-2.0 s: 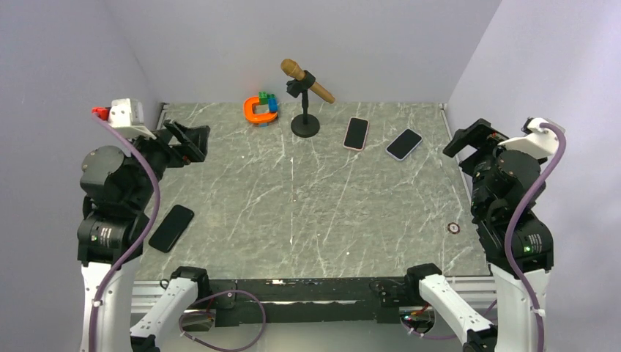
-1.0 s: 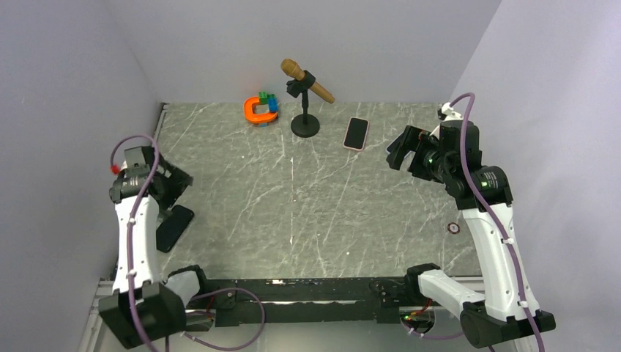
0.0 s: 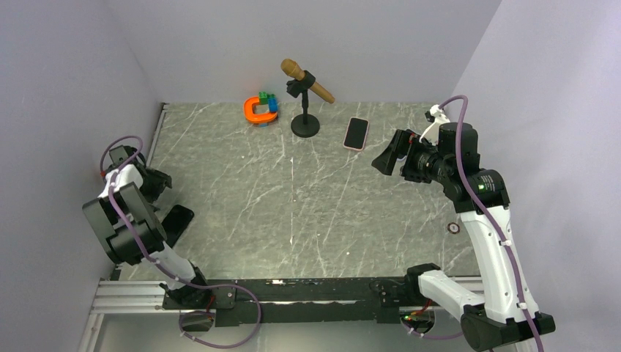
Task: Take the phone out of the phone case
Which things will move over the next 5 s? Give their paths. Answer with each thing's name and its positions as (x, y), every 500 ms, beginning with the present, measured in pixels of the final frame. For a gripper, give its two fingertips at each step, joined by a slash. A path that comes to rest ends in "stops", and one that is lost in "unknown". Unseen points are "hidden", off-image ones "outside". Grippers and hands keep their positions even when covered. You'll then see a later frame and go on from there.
black phone: (172, 228) (177, 232) (183, 237) (183, 238) (178, 236) (170, 229) (169, 229) (172, 226) (184, 216) stops
black phone case: (172, 228) (177, 232) (183, 237) (183, 238) (178, 236) (170, 229) (169, 229) (172, 226) (184, 216) stops
robot's left gripper: (158, 209)/(169, 188) (167, 215)/(180, 191) (188, 216)/(202, 193) (197, 229)/(215, 206) (204, 242)/(219, 218) (171, 203)/(189, 181) (140, 237)/(157, 212) (156, 244)/(167, 217) (178, 226)/(192, 202) (178, 225)/(195, 203) (184, 222)/(194, 209)
robot's right gripper: (374, 162)/(401, 168) (376, 163)/(403, 169) (373, 166)/(398, 172) (371, 165)/(397, 172) (370, 166)/(394, 173) (370, 164)/(394, 171) (363, 164)/(386, 170) (365, 164)/(387, 170) stops

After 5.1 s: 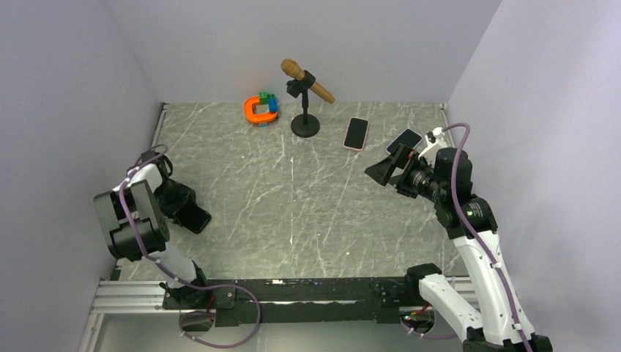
black phone: (188, 214) (229, 193) (273, 174) (294, 174) (295, 179) (310, 179) (336, 176) (334, 174) (336, 169) (341, 173) (346, 187)
black phone case: (188, 214) (229, 193) (273, 174) (294, 174) (295, 179) (310, 179) (336, 176) (334, 174) (336, 169) (341, 173) (346, 187)
robot's left gripper: (182, 224)/(194, 207) (214, 208)/(231, 195) (285, 169)/(302, 163) (288, 179)/(304, 174) (287, 182)/(304, 177) (286, 170)/(308, 167) (307, 176)/(319, 175) (321, 186)/(327, 185) (328, 184)/(330, 185) (332, 184)/(332, 184) (336, 198)/(336, 198)
robot's right gripper: (367, 169)/(389, 179) (360, 193)/(381, 205) (318, 210)/(336, 217) (283, 195)/(302, 194) (292, 189)/(298, 189) (314, 193)/(316, 193) (335, 187)/(336, 188) (333, 183)/(333, 183) (336, 181)/(336, 182) (336, 179)/(337, 180) (340, 161)/(353, 168)

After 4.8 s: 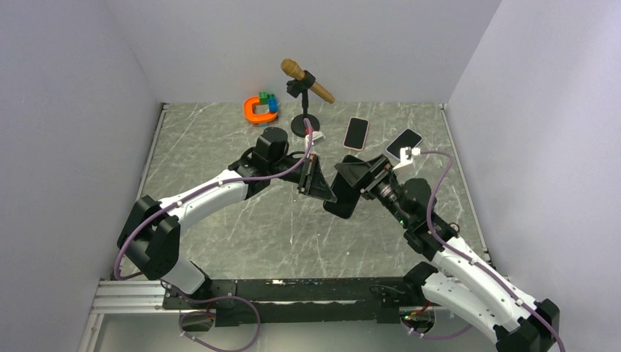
black phone: (345, 187) (346, 187) (346, 184) (346, 187) (346, 185) (346, 182) (346, 178) (344, 179) (338, 176) (328, 176) (319, 164)
black phone case: (345, 187) (346, 187) (346, 184) (346, 187) (346, 185) (346, 182) (346, 178) (344, 179) (338, 176) (328, 176) (319, 164)
robot's left gripper: (336, 199)/(336, 200) (336, 199)/(336, 199) (336, 198)/(336, 198) (322, 210)/(324, 210) (324, 207)/(326, 206) (328, 209)/(328, 209) (326, 202)/(325, 202) (325, 189)/(324, 192) (310, 198)/(313, 200) (313, 201)/(313, 201) (303, 187)/(303, 187)
robot's right gripper: (338, 164)/(348, 173) (344, 171)/(356, 176) (352, 168)/(353, 169) (352, 171)/(352, 172) (352, 168)/(352, 169) (352, 168)/(351, 169) (351, 162)/(350, 164) (347, 164)/(346, 165) (340, 159)/(340, 160) (332, 160)/(333, 161) (323, 146)/(322, 147)

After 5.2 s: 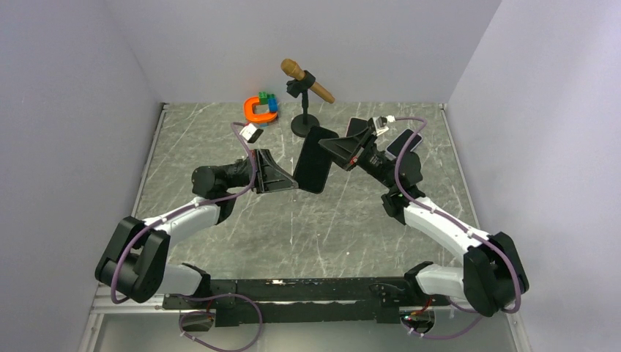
black phone: (315, 159) (314, 159) (312, 159) (310, 160) (299, 162) (290, 163) (300, 175) (307, 178) stops
black phone case: (315, 159) (314, 159) (312, 159) (310, 160) (299, 162) (290, 163) (300, 175) (307, 178) stops
robot's left gripper: (300, 185)/(300, 185) (300, 186)/(300, 186) (301, 189)/(300, 189) (299, 186)/(298, 188) (299, 188)/(300, 189) (283, 181)/(284, 181) (274, 201)/(281, 211) (292, 214)/(289, 218) (297, 208)/(295, 210) stops
robot's right gripper: (318, 142)/(317, 143) (315, 139)/(313, 141) (310, 138)/(308, 140) (308, 136)/(307, 138) (291, 136)/(291, 138) (281, 135)/(281, 137) (300, 152)/(300, 153) stops

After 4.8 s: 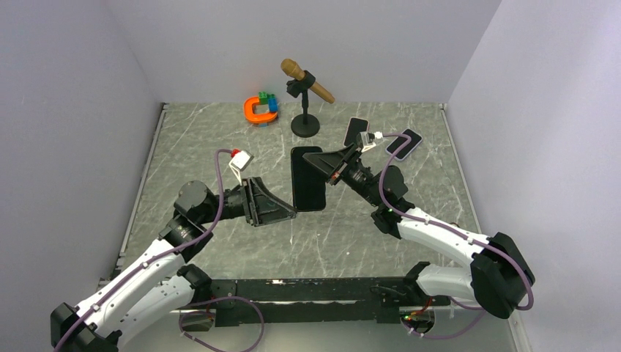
black phone: (308, 179) (306, 181) (307, 177) (284, 165) (274, 165) (271, 165) (274, 172) (259, 178) (227, 173) (203, 157) (199, 144)
black phone case: (308, 179) (306, 181) (307, 177) (284, 165) (274, 165) (271, 165) (257, 152) (294, 186) (321, 192) (333, 192) (335, 195)
robot's left gripper: (296, 209)/(295, 213) (301, 202)/(302, 203) (309, 197)/(309, 197) (290, 182)/(290, 181) (283, 178)/(283, 177) (282, 177)/(282, 177) (283, 186)/(282, 186) (276, 194)/(277, 193) (227, 184)/(228, 183) (208, 159)/(208, 158) (208, 141)/(208, 140)
robot's right gripper: (304, 155)/(303, 156) (300, 157)/(300, 159) (299, 156)/(300, 157) (315, 175)/(323, 177) (298, 188)/(304, 190) (281, 186)/(283, 187) (265, 171)/(266, 172) (294, 197)/(296, 199) (332, 201)/(334, 203) (338, 206)/(340, 207) (340, 210)/(342, 211)

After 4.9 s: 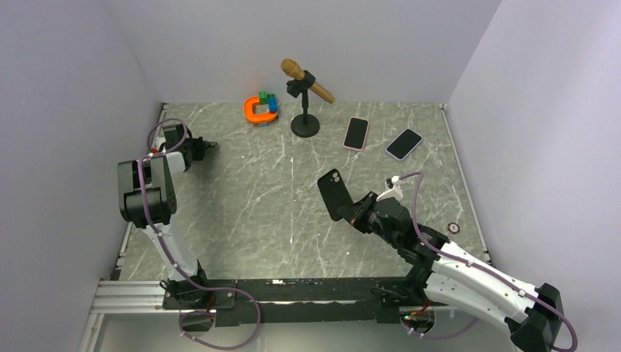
black phone case: (336, 194) (332, 196) (327, 203) (292, 239) (276, 258) (273, 264) stops
robot's left gripper: (208, 144)/(208, 143) (211, 150)/(209, 126) (219, 163)/(219, 137) (238, 145)/(257, 131) (217, 137)/(239, 127) (223, 141)/(240, 129) (225, 139)/(240, 127) (227, 138)/(241, 127) (228, 138)/(242, 127) (231, 142)/(245, 130) (249, 148)/(268, 140)
robot's right gripper: (340, 209)/(342, 210) (336, 210)/(339, 212) (330, 219)/(332, 220) (306, 253)/(308, 253) (283, 265)/(295, 259) (329, 207)/(354, 214) (384, 151)/(402, 169) (390, 147)/(408, 163) (406, 142)/(423, 157) (412, 140)/(422, 148) (384, 164)/(405, 176)

